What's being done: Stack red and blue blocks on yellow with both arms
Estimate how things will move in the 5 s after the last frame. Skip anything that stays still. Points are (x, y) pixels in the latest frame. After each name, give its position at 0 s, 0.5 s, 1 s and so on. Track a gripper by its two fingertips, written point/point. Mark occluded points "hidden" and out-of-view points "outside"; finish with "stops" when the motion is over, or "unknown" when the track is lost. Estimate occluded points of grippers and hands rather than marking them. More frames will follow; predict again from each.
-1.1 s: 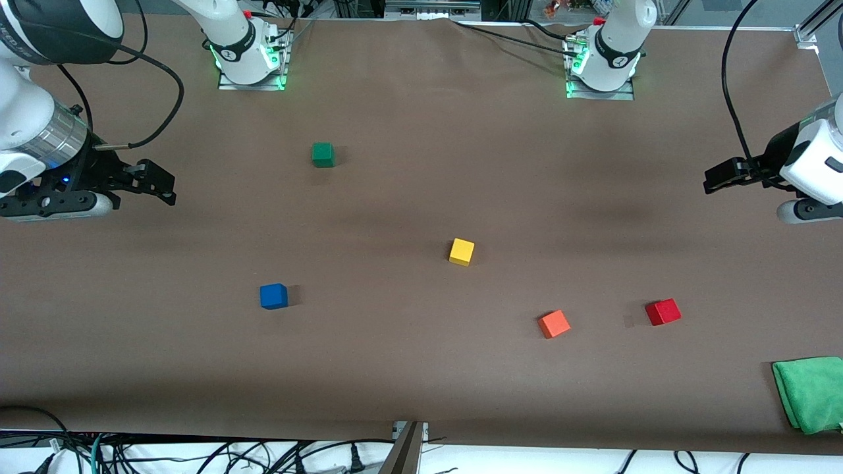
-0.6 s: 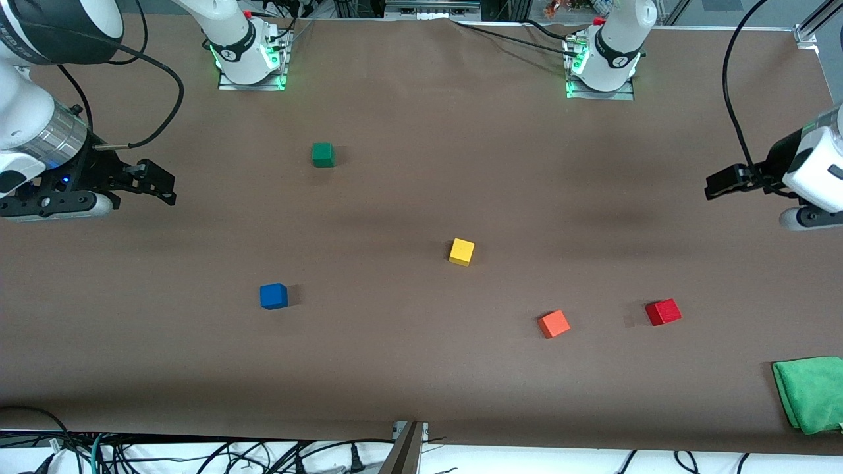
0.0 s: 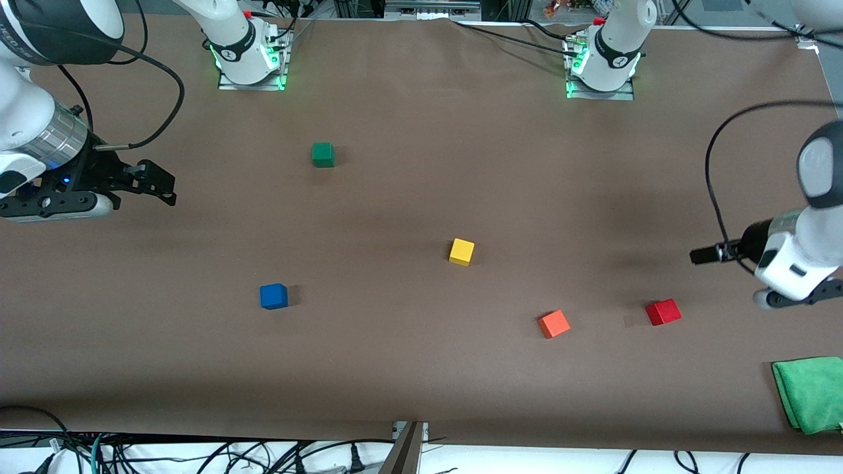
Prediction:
red block: (663, 312) (663, 312) (663, 312) (663, 312) (641, 304) (573, 278) (504, 253) (469, 242) (464, 245) stops
blue block: (274, 296) (274, 296) (274, 296) (274, 296) (274, 296) (274, 296) (274, 296) (267, 288) (264, 275) (276, 268) (290, 266)
robot's left gripper: (693, 257)/(737, 248) (663, 295)/(698, 287) (656, 307)/(688, 298) (648, 312)/(679, 301) (647, 314)/(666, 308) (580, 287)/(602, 287) (486, 245)/(508, 249) (452, 237)/(473, 243) stops
robot's right gripper: (121, 205)/(172, 202) (122, 206)/(172, 202) (120, 209)/(171, 205) (136, 226)/(185, 222) (180, 255)/(224, 249) (236, 299)/(274, 292) (256, 303)/(285, 298) (259, 294)/(279, 290) (237, 276)/(260, 272) (267, 270)/(291, 269) (274, 269)/(298, 269)

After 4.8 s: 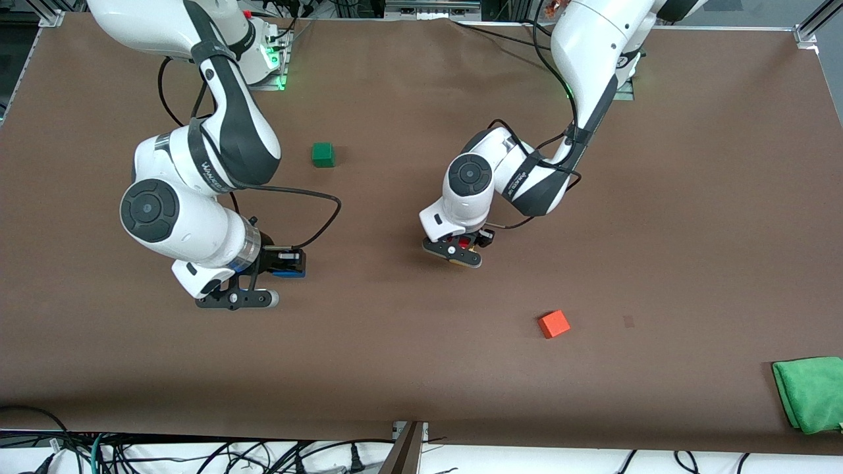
blue block: (288, 266) (293, 266) (300, 266) (314, 264) (389, 250) (447, 239) (458, 237) (459, 241) stops
robot's left gripper: (450, 236)/(470, 243) (452, 238)/(472, 245) (449, 238)/(476, 247) (466, 240)/(506, 249) (561, 253)/(609, 258) (686, 200)/(743, 201) (709, 193)/(763, 190) stops
robot's right gripper: (274, 268)/(298, 268) (277, 269)/(301, 269) (285, 269)/(310, 270) (297, 266)/(321, 268) (378, 248)/(400, 255) (442, 232)/(461, 242) (448, 229)/(466, 239) (448, 235)/(467, 244) (449, 238)/(468, 247) (442, 235)/(473, 250) (391, 237)/(429, 255)

